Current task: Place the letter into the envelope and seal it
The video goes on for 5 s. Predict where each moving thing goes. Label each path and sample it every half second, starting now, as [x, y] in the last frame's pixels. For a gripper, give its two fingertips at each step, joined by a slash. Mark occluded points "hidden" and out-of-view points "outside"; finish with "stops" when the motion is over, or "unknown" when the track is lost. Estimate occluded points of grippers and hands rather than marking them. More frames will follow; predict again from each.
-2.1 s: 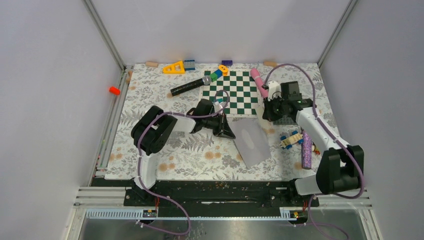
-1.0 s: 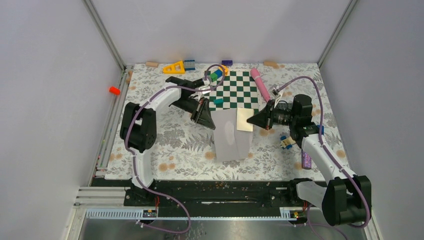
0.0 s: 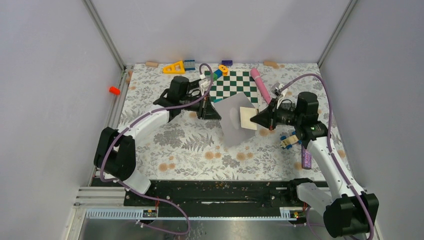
grey envelope: [236, 118] [238, 121] [238, 124] [237, 124] [238, 123] [240, 125] [241, 129] stops
cream folded letter: [248, 118] [249, 118] [251, 116] [250, 117] [249, 121] [249, 124] [247, 128] [247, 129] [247, 131] stops
robot's left gripper: [221, 117]/[221, 118] [222, 117]/[222, 117] [221, 121]/[221, 122] [222, 122]/[222, 122] [223, 121]/[223, 121] [224, 123]/[224, 123] stops
robot's right gripper: [250, 119]/[250, 119] [253, 118]/[253, 118] [255, 115]/[255, 115] [253, 117]/[253, 117] [251, 121]/[251, 121] [249, 124]/[249, 124] [246, 129]/[246, 129] [246, 129]/[246, 129] stops

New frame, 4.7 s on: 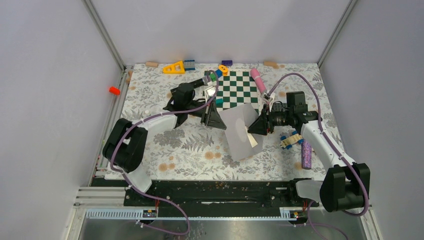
robot's right gripper: [248, 131]/[249, 128] [248, 132]/[249, 130] [249, 129]/[249, 128] [251, 125]/[255, 123] [247, 134]/[252, 133] [247, 142]/[253, 141] [245, 141]/[248, 141] [246, 142]/[246, 142] [247, 137]/[247, 137] [249, 135]/[250, 135] [245, 137]/[250, 137]

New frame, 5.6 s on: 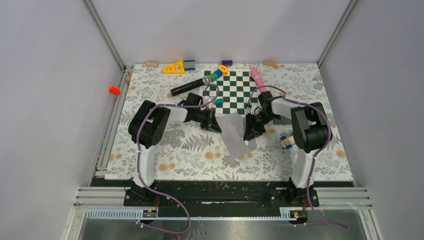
cream folded letter: [239, 137] [240, 138] [242, 138] [242, 138] [242, 138] [241, 138] [243, 138] stops
robot's right gripper: [244, 140]/[246, 140] [246, 140]/[246, 140] [250, 133]/[250, 133] [248, 133]/[254, 134] [247, 137]/[251, 137] [247, 139]/[247, 139] [251, 135]/[251, 135] [254, 134]/[254, 134] [256, 137]/[256, 137] [253, 137]/[253, 137] [255, 132]/[255, 132]

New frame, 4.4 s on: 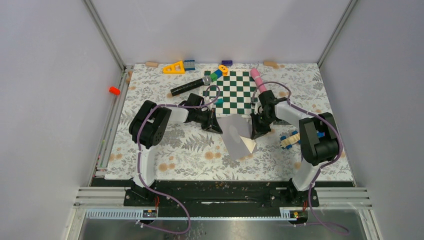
robot's right gripper: [252, 138]/[252, 138] [255, 132]/[255, 132] [252, 130]/[252, 130] [248, 124]/[253, 124] [252, 130]/[263, 117] [257, 144]/[251, 127] [255, 141]/[247, 126] [255, 146]/[245, 131] [251, 144]/[242, 131] [247, 144]/[238, 130] [249, 141]/[242, 126]

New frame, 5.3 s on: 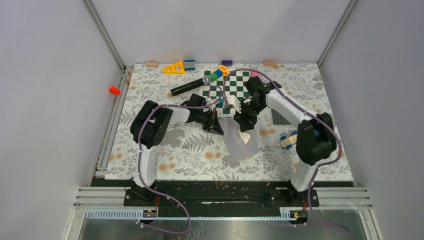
robot's right gripper: [242, 132]/[242, 125] [239, 131]/[243, 129] [238, 130]/[246, 129] [239, 133]/[244, 132] [244, 136]/[244, 136] [246, 139]/[246, 139] [245, 138]/[247, 138] [243, 139]/[246, 140] [244, 140]/[244, 140] [248, 138]/[248, 138] [246, 137]/[246, 137]

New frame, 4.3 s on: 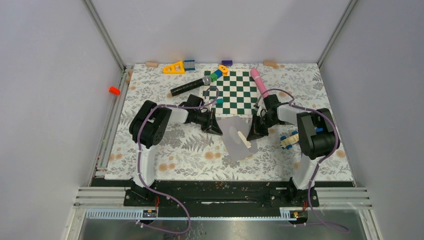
robot's left gripper: [222, 133]/[222, 133] [221, 133]/[221, 133] [221, 133]/[221, 133] [220, 134]/[221, 133] [220, 134]/[222, 133] [214, 118]/[216, 118] [213, 115]/[216, 115] [216, 119]/[219, 119] [217, 122]/[220, 122] stops
robot's right gripper: [248, 140]/[248, 140] [247, 138]/[247, 138] [246, 136]/[246, 136] [248, 134]/[248, 134] [248, 133]/[248, 133] [248, 132]/[248, 132] [248, 132]/[248, 132] [248, 132]/[248, 132] [248, 132]/[248, 132] [246, 129]/[252, 131] [248, 134]/[253, 135]

